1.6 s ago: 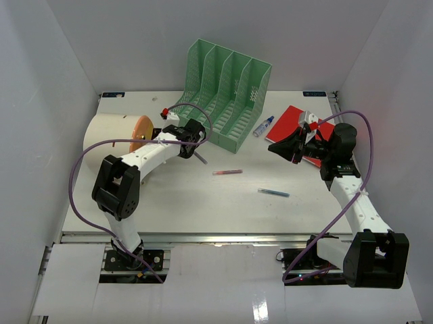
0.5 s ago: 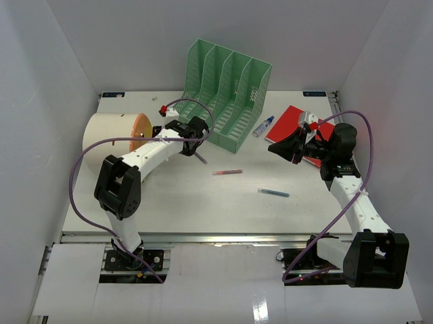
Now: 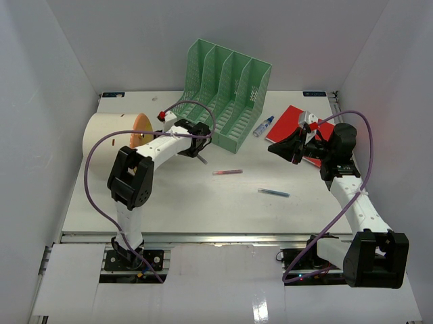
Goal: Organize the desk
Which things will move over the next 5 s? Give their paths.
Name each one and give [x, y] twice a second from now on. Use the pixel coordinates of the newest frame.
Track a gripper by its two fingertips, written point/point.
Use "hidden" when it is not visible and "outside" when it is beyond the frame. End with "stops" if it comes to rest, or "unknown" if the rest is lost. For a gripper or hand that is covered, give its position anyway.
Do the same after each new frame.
yellow drawer: [135, 147] [135, 147] [135, 147] [135, 147] [138, 147] [143, 148] [148, 148] stops
robot's left gripper: [149, 151]/[154, 149] [142, 150]/[151, 146] [143, 149]/[148, 146] [142, 149]/[145, 147] [154, 149]/[157, 147] [161, 152]/[172, 148] [182, 156]/[204, 156] [198, 154]/[215, 148] [191, 157]/[201, 150] [191, 160]/[198, 156] [194, 159]/[195, 158]

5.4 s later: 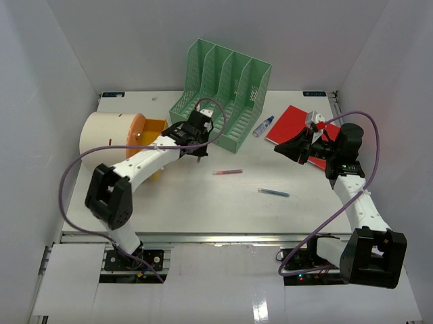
blue highlighter: [273, 192] [273, 192] [273, 192] [273, 192] hidden hidden hidden hidden [151, 142] [143, 148] hidden
robot's left gripper: [200, 151]/[201, 152] [166, 134]/[167, 134] [144, 139]/[155, 141] [150, 136]/[174, 137] [150, 156]/[171, 159] [148, 164]/[167, 167] [138, 165]/[155, 168] [116, 168]/[129, 173] [113, 173]/[127, 177] [122, 174]/[135, 177] [172, 164]/[182, 162]
robot's right gripper: [274, 148]/[275, 147] [274, 150]/[274, 149] [273, 153]/[274, 150] [247, 188]/[249, 174] [263, 200]/[267, 184] [266, 194]/[266, 192] [242, 179]/[241, 177] [173, 143]/[171, 141] [147, 149]/[145, 148] [146, 153]/[136, 146] [207, 134]/[207, 125]

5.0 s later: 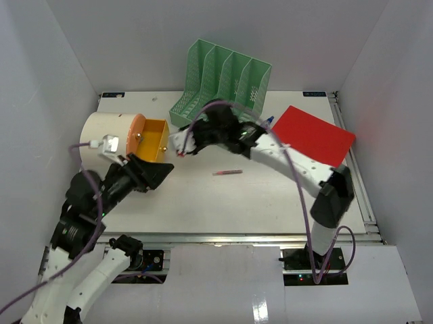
red highlighter: [227, 172] [227, 172] [227, 172] [227, 172] [227, 172] [220, 179] hidden hidden hidden hidden hidden
robot's left gripper: [164, 164]/[174, 164] [224, 166]/[239, 174] [227, 162]/[238, 176] [227, 165]/[234, 177] [226, 169]/[230, 175] [222, 178]/[223, 178] [184, 143]/[185, 143] [148, 133]/[153, 134] [162, 131]/[174, 133] [182, 158]/[185, 159] [160, 150]/[177, 153]
robot's right gripper: [184, 139]/[182, 131] [261, 171]/[262, 154] [274, 167]/[275, 147] stops

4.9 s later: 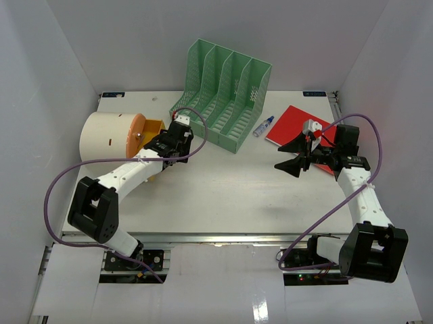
yellow drawer: [145, 148] [133, 146] stops
robot's left gripper: [165, 152]/[180, 154] [148, 147]/[168, 150] [158, 145]/[172, 147] [156, 164]/[169, 164] [150, 156]/[161, 154] [145, 161]/[155, 159] [145, 160]/[150, 159] [150, 159]/[151, 159] [146, 155]/[155, 154] [145, 156]/[153, 154] [143, 161]/[148, 160]

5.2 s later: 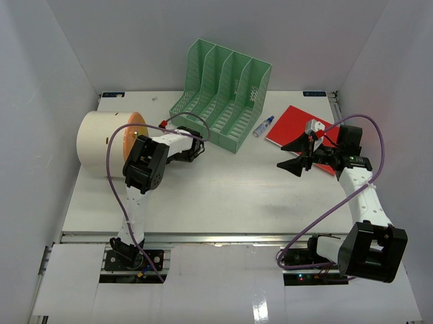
grey-green drawer: [134, 151] [134, 151] [135, 151] [142, 152] [153, 155] stops
robot's left gripper: [143, 160]/[148, 159] [142, 156]/[147, 155] [143, 157]/[146, 156] [154, 157]/[157, 156] [164, 160]/[171, 158] [164, 161]/[182, 159] [189, 163]/[210, 164] [187, 168]/[206, 170] [185, 174]/[203, 175] [183, 178]/[201, 178] [196, 184]/[211, 184]
robot's right gripper: [277, 163]/[281, 148] [277, 163]/[281, 148] [277, 163]/[281, 148] [277, 164]/[281, 148] [277, 163]/[281, 148] [277, 163]/[282, 148] [275, 149]/[285, 142] [263, 116]/[278, 119] [261, 121]/[272, 127] [262, 124]/[267, 127] [263, 131]/[268, 134]

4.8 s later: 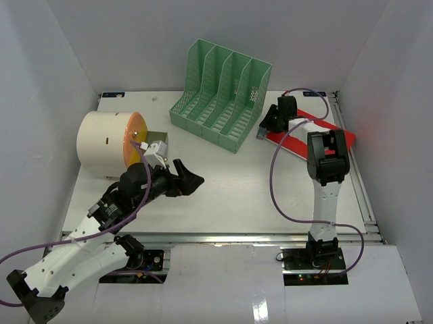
grey-green drawer: [152, 154] [152, 154] [152, 154] [152, 154] [152, 154] [152, 154] [152, 154] [151, 154] [148, 153] [138, 151] [133, 150]
clear bottle with blue cap: [263, 128] [265, 129] [212, 143] [155, 158] [156, 151] [150, 161] [150, 161] hidden hidden hidden hidden
robot's left gripper: [186, 179]/[203, 179] [201, 181]/[216, 182] [175, 161]/[187, 168] [154, 166]/[163, 174] [153, 168]/[163, 174] [160, 169]/[170, 173] [178, 172]/[188, 173] [193, 173]/[195, 173] [163, 163]/[182, 165] [148, 158]/[168, 161] [141, 155]/[160, 157]
robot's right gripper: [261, 126]/[267, 129] [264, 126]/[270, 128] [200, 154]/[203, 149] [151, 159]/[155, 155] [152, 151]/[157, 151] [147, 144]/[158, 145] [190, 130]/[192, 130] [250, 143]/[251, 141] [264, 145]/[265, 142] [268, 144]/[270, 141] [272, 142]/[273, 139]

